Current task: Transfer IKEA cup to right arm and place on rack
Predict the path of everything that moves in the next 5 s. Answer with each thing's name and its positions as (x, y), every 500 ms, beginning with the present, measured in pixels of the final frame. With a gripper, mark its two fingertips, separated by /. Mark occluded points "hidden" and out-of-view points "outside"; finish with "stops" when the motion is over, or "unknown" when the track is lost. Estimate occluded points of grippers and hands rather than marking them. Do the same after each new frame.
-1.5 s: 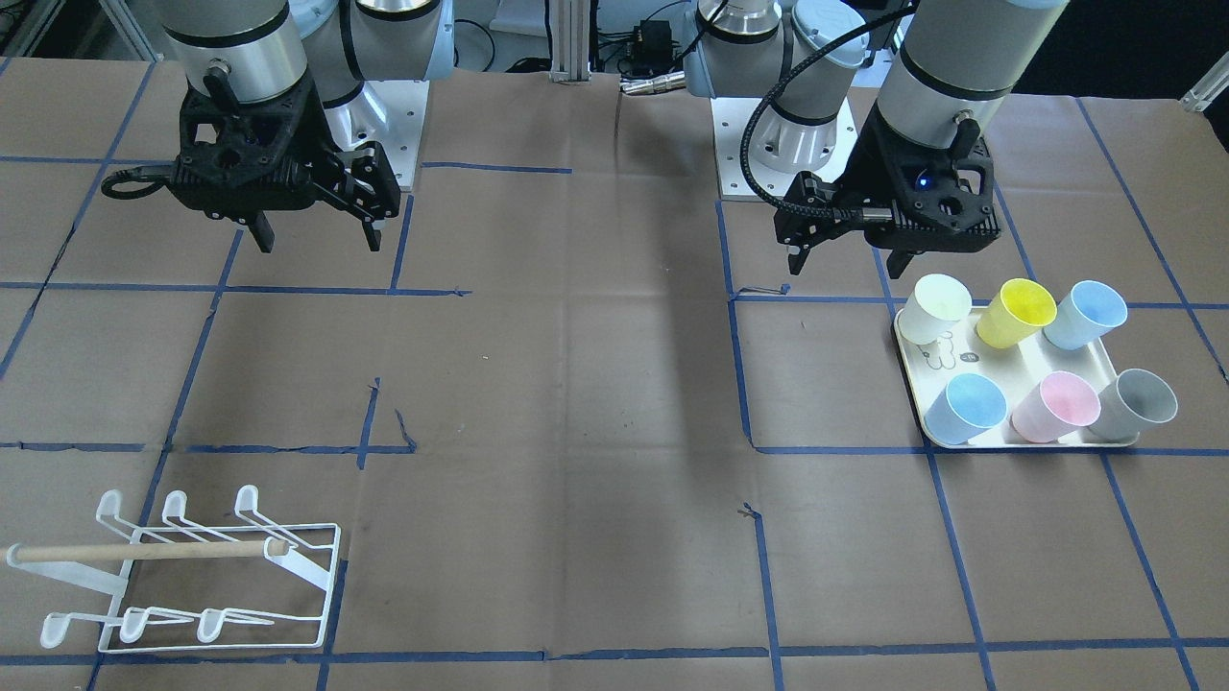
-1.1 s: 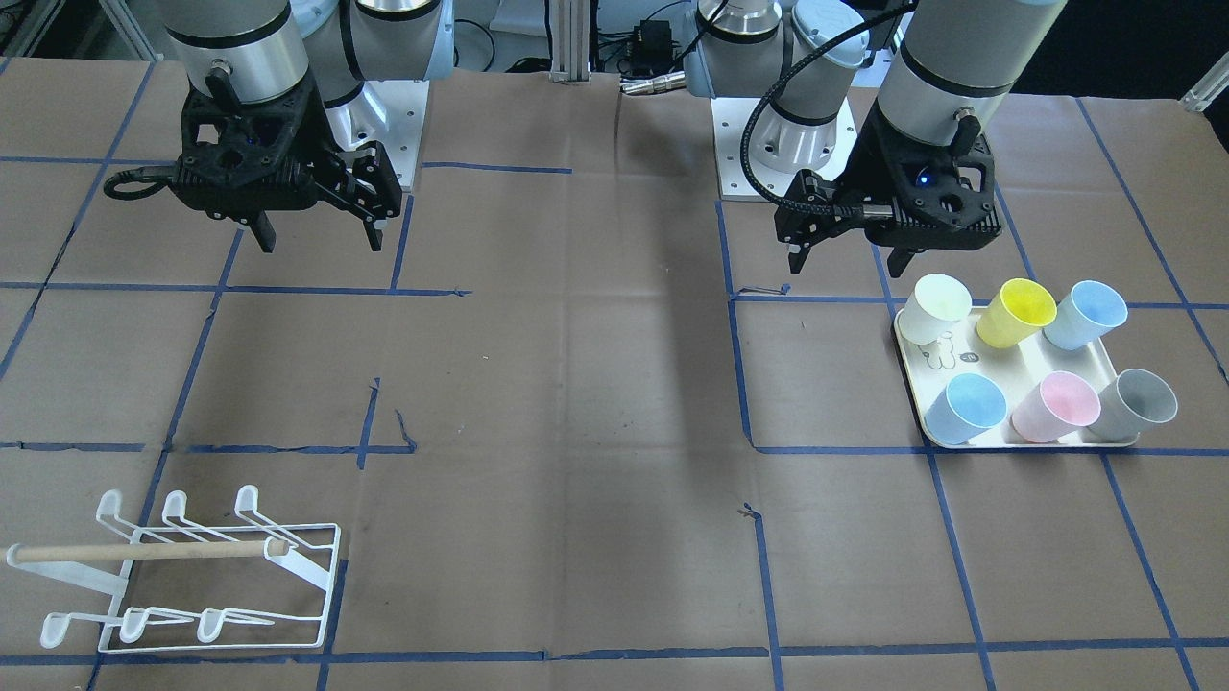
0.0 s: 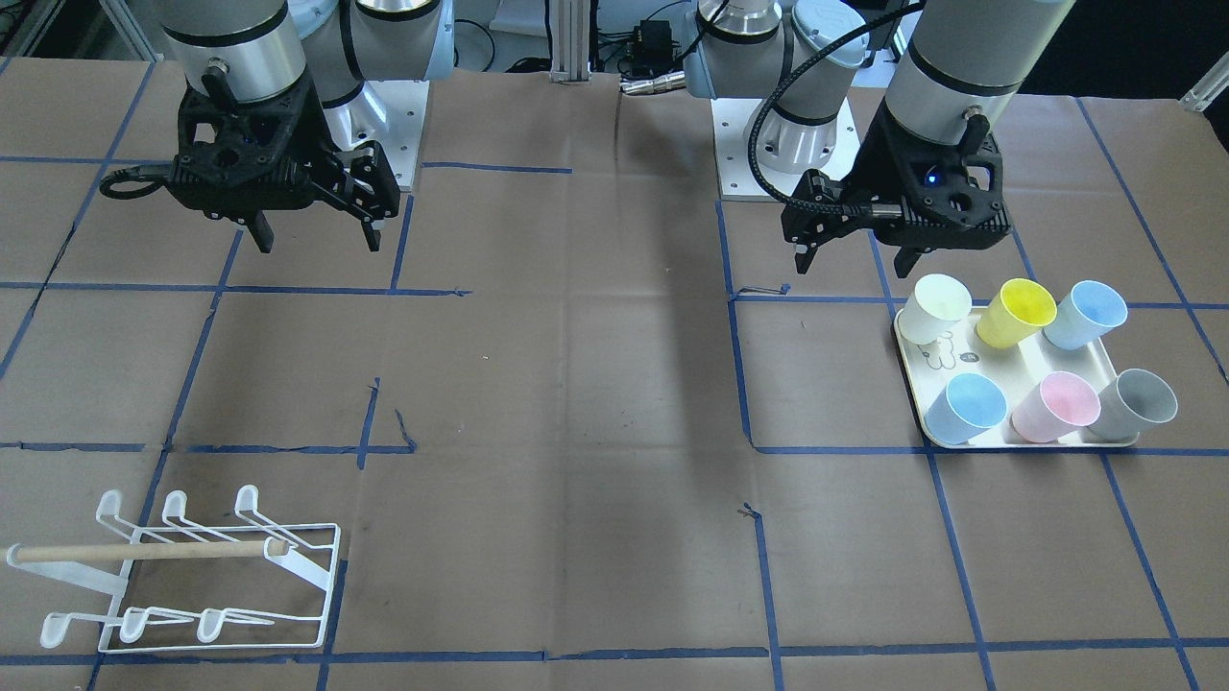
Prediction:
light blue cup: (964, 407) (964, 407) (964, 407) (964, 407) (964, 407) (964, 407) (964, 407) (967, 408) (1017, 406) (1078, 402) (1026, 431)
robot's left gripper: (894, 272)/(805, 269) (971, 286)/(881, 281) (1054, 319)/(969, 312) (1039, 372)/(962, 366) (997, 397)/(927, 392) (980, 400)/(915, 396) (981, 401)/(919, 399) (970, 406)/(935, 405) (970, 406)/(969, 406) (1048, 383)/(1046, 383) (1043, 405)/(1041, 405)
robot's right gripper: (372, 244)/(275, 246) (372, 244)/(275, 246) (374, 246)/(276, 248) (373, 256)/(275, 258) (370, 268)/(269, 270) (373, 278)/(272, 281) (391, 326)/(289, 335) (433, 360)/(345, 367) (462, 354)/(400, 368) (478, 296)/(453, 332) (472, 259)/(470, 306)

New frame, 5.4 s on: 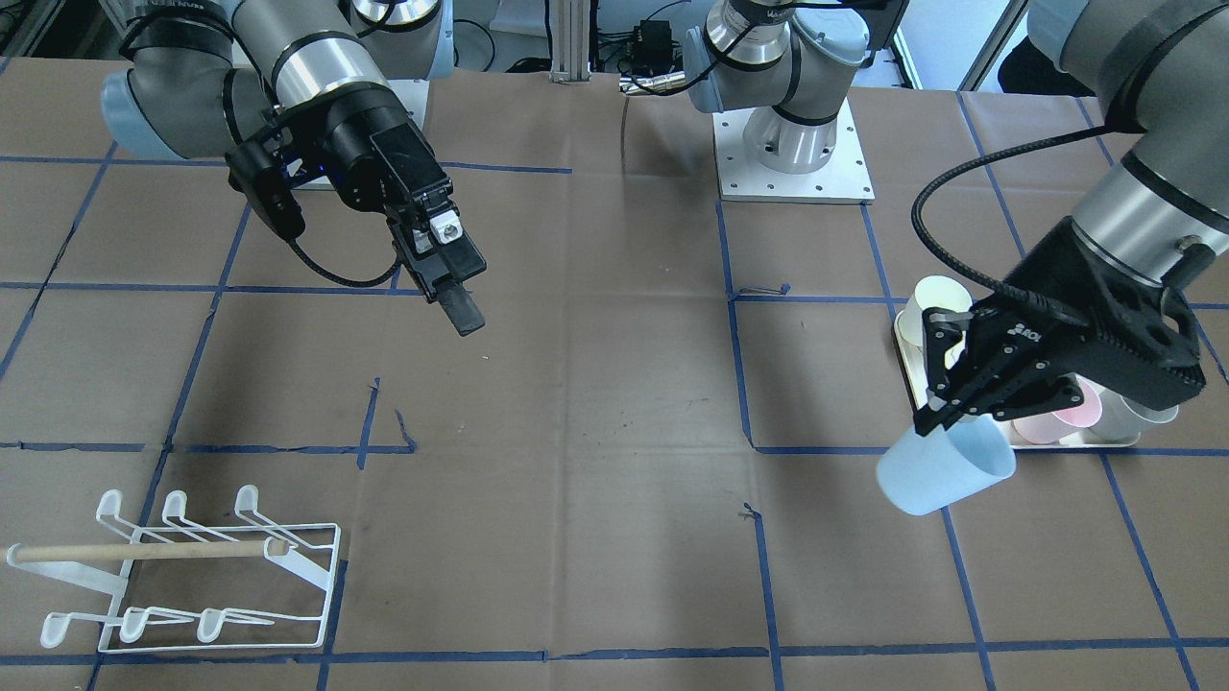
light blue cup: (945, 464) (820, 437) (696, 409) (607, 387) (603, 380) (601, 376) (601, 376) (602, 375) (603, 373) (599, 375) (534, 408)
robot's left gripper: (922, 430)/(920, 429) (763, 443)/(762, 441) (633, 391)/(631, 389) (600, 338)/(599, 336) (597, 332)/(596, 330) (597, 332)/(596, 330) (597, 331)/(596, 329) (597, 332)/(596, 330) (602, 337)/(599, 332) (645, 366)/(591, 296) (736, 389)/(669, 313)
robot's right gripper: (470, 274)/(474, 324) (476, 307)/(478, 351) (475, 329)/(478, 363) (465, 368)/(474, 378) (514, 374)/(518, 370) (558, 381)/(556, 369) (598, 400)/(590, 386) (606, 404)/(599, 392) (607, 403)/(599, 392) (605, 403)/(598, 393) (537, 438)/(533, 429)

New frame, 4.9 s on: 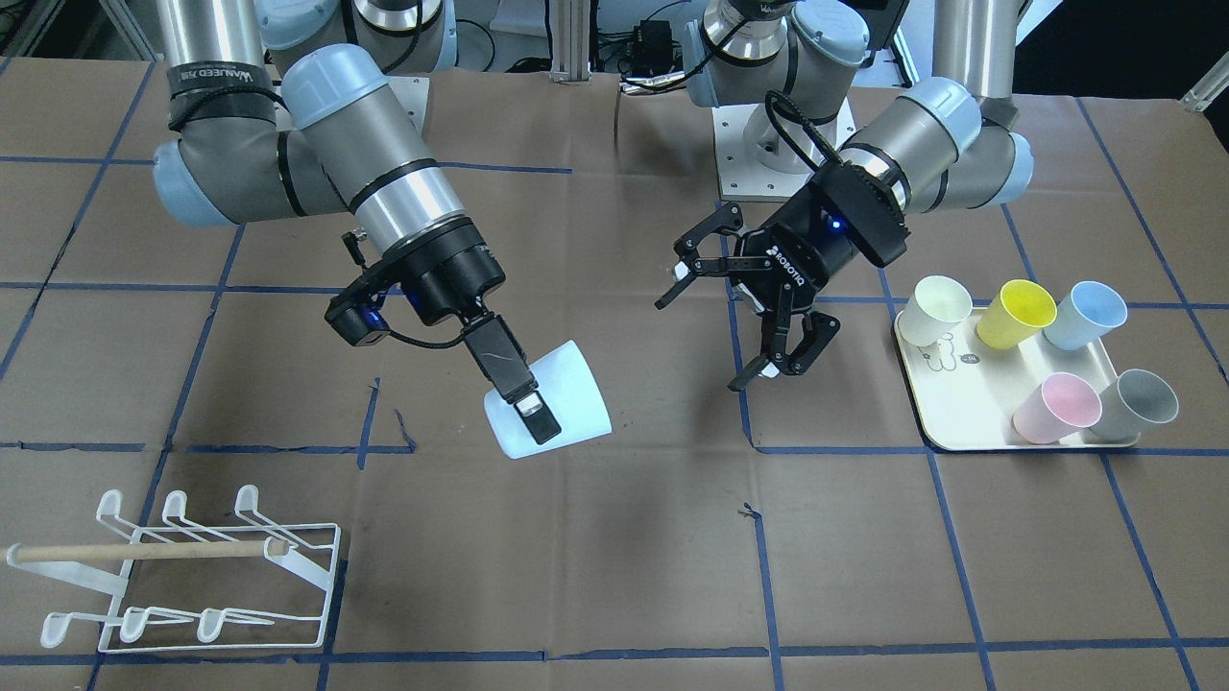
light blue cup: (547, 401) (410, 474) (278, 544) (173, 606) (115, 641) (127, 635) (146, 632) (180, 634) (213, 636) (229, 633) (234, 627)
robot's left gripper: (728, 386)/(661, 310) (807, 440)/(731, 375) (860, 501)/(770, 477) (885, 401)/(792, 403) (912, 291)/(817, 291) (960, 238)/(873, 233) (985, 219)/(910, 213) (990, 231)/(922, 226) (966, 277)/(901, 275) (947, 302)/(887, 300) (942, 307)/(885, 306)
robot's right gripper: (548, 433)/(544, 423) (447, 479)/(429, 482) (289, 577)/(240, 575) (208, 648)/(134, 643) (122, 688)/(31, 683) (143, 679)/(57, 674) (177, 656)/(98, 650) (210, 647)/(134, 642) (225, 641)/(151, 637) (238, 634)/(141, 626) (208, 622)/(102, 615)

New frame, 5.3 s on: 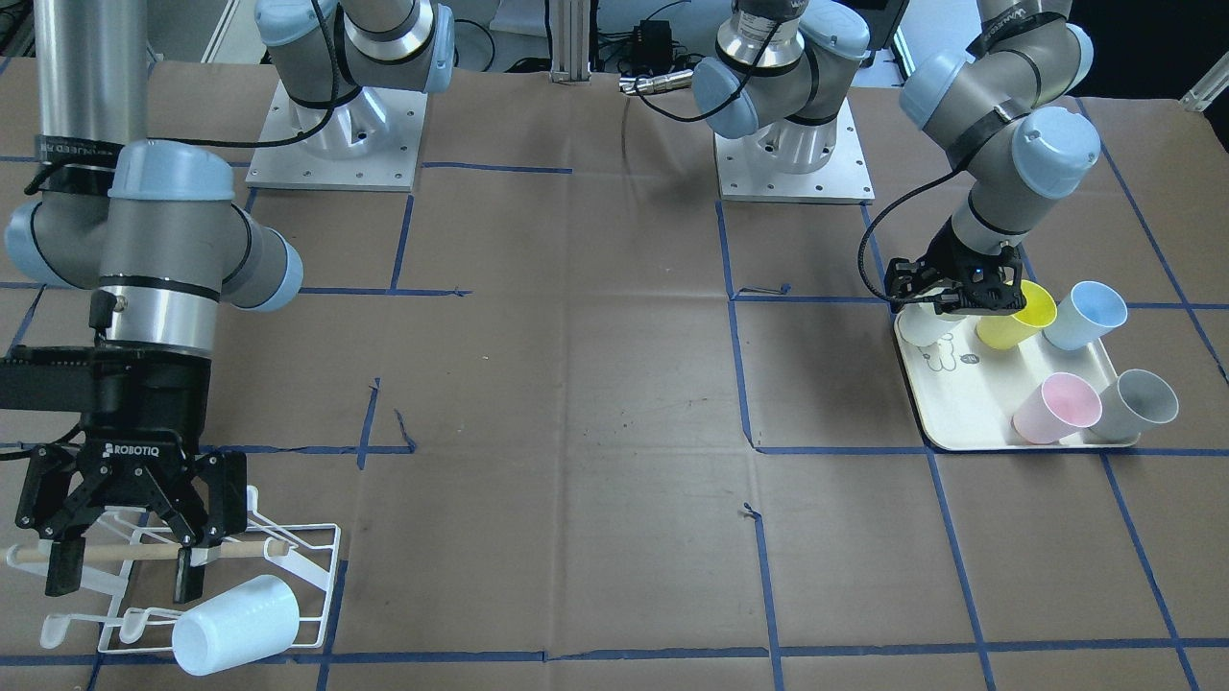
white cup: (933, 309) (959, 315) (980, 336) (996, 372) (971, 393) (885, 393) (798, 393) (742, 393) (699, 392) (656, 392) (637, 388)
robot's left gripper: (936, 308)/(891, 307) (925, 312)/(921, 311) (988, 311)/(986, 311) (1026, 339)/(1024, 339) (946, 373)/(944, 372) (864, 367)/(862, 365) (777, 359)/(774, 357) (711, 355)/(709, 353) (643, 350)/(642, 348) (639, 354)/(637, 352) (626, 348)/(625, 345)
robot's right gripper: (184, 598)/(70, 592) (231, 524)/(122, 525) (344, 432)/(281, 453) (428, 345)/(408, 377) (429, 296)/(436, 330) (429, 296)/(438, 327) (438, 298)/(445, 327) (489, 285)/(489, 312) (526, 288)/(532, 301) (546, 316)/(548, 319) (586, 355)/(581, 353)

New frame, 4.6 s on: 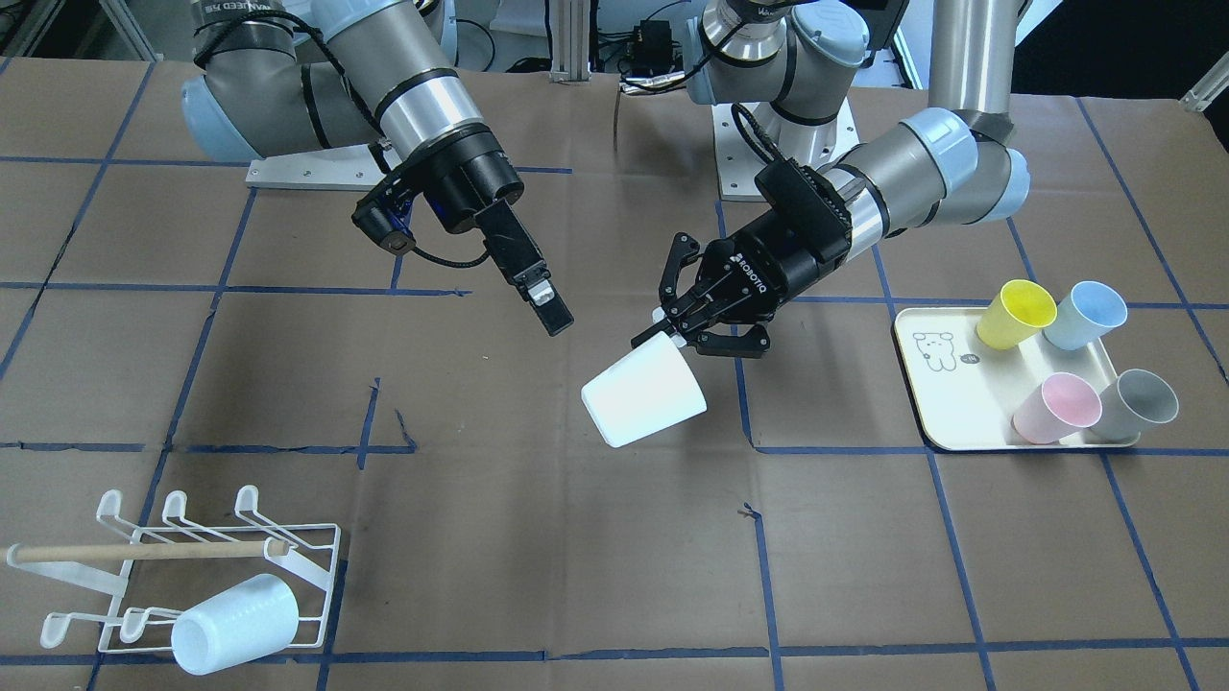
white cup: (643, 392) (634, 387) (632, 386) (632, 386) (633, 384) (635, 382) (630, 384) (595, 403) (415, 465) (235, 526) (95, 580)
robot's left gripper: (635, 352)/(634, 350) (625, 347)/(624, 345) (625, 347)/(623, 345) (625, 346)/(623, 344) (625, 346)/(624, 344) (632, 354)/(621, 338) (678, 380)/(621, 300) (793, 402)/(720, 323) (899, 468)/(811, 406) (935, 518)/(836, 485) (902, 410)/(808, 399)
robot's right gripper: (560, 327)/(559, 328) (594, 368)/(588, 363) (609, 403)/(599, 392) (621, 422)/(609, 409) (629, 426)/(620, 415) (631, 425)/(621, 414) (631, 425)/(621, 414) (594, 448)/(588, 436) (423, 508)/(417, 504) (226, 564)/(197, 566) (67, 637)/(5, 640)

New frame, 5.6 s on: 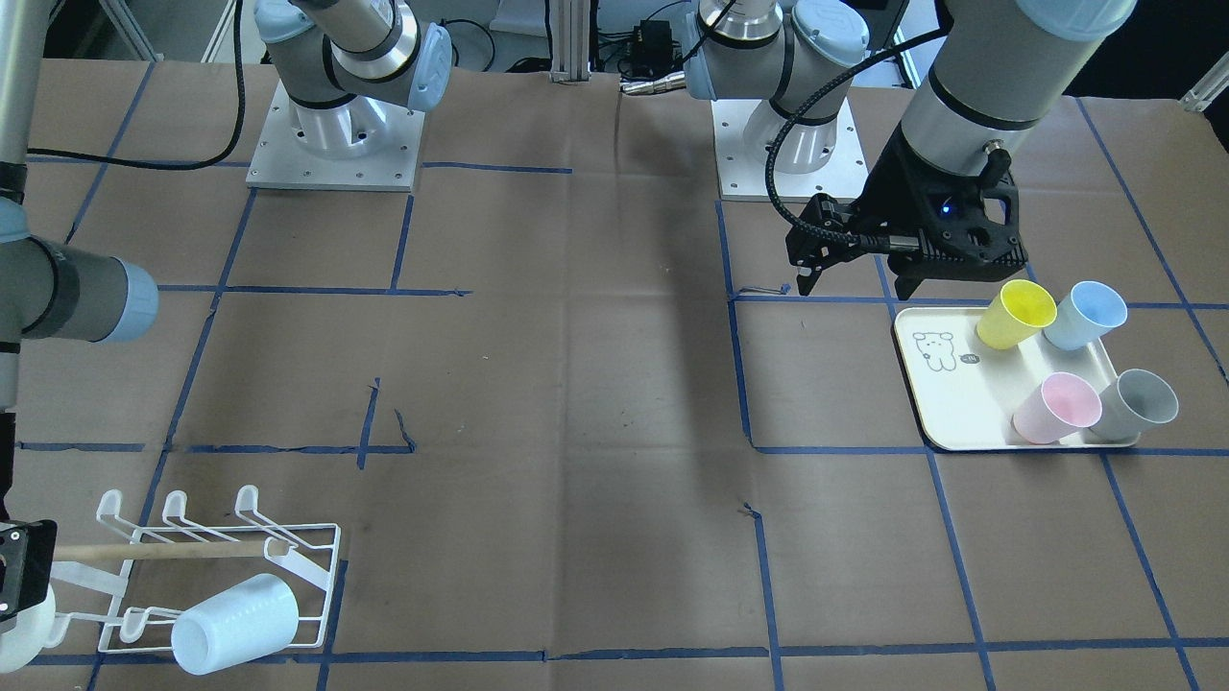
white cup: (8, 628) (6, 627) (16, 631) (43, 632) (72, 633) (101, 633) stops
robot's right gripper: outside outside outside (22, 684)/outside (59, 671)/outside (42, 665)/outside (26, 626)/outside (151, 548)/(23, 557) (238, 384)/(128, 386) (286, 218)/(188, 215) (351, 209)/(256, 211)

